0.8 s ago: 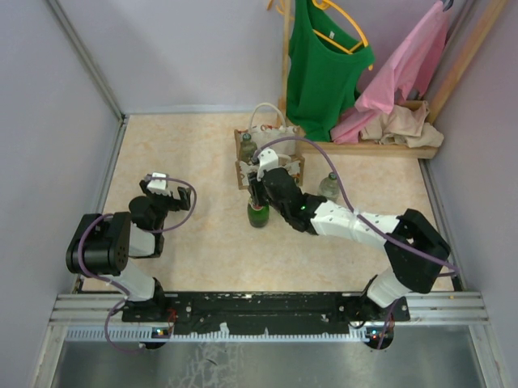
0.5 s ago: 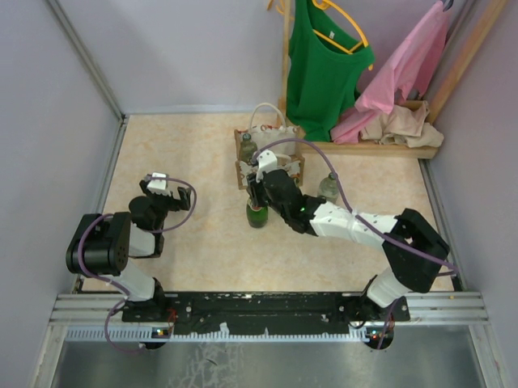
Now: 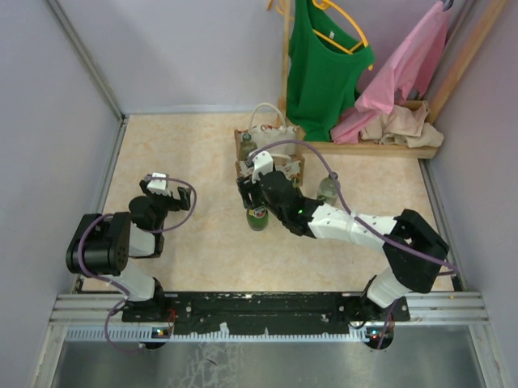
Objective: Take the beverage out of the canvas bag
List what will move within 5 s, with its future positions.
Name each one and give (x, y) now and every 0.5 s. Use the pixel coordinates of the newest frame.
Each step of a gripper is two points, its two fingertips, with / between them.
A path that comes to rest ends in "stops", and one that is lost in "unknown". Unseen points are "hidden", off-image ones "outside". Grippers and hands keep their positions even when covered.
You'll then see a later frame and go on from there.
clear glass bottle: (248, 150) hidden (248, 150) (248, 150) (248, 150) (248, 150) (248, 150) (249, 150) (255, 149) (260, 139) (268, 158)
robot's right gripper: (240, 188)/(256, 179) (218, 124)/(238, 115) (234, 115)/(249, 111) (235, 122)/(250, 119) (238, 134)/(253, 130) (243, 140)/(257, 136) (242, 140)/(255, 136) (243, 138)/(249, 136) (250, 138)/(256, 136) (256, 116)/(263, 113) (255, 112)/(263, 109)

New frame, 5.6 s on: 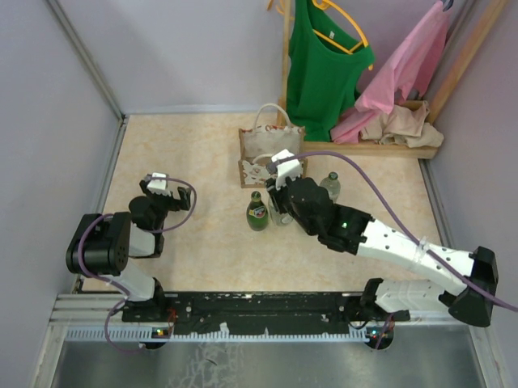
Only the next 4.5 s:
clear glass bottle: (280, 209) (283, 225) (283, 230) stops
robot's right gripper: (269, 185)/(276, 181) (275, 206)/(282, 203) (277, 210)/(283, 207) (275, 210)/(282, 206) (267, 206)/(287, 198) (317, 153)/(344, 155) (398, 160)/(421, 180) (406, 186)/(425, 209) (399, 194)/(417, 215) unknown

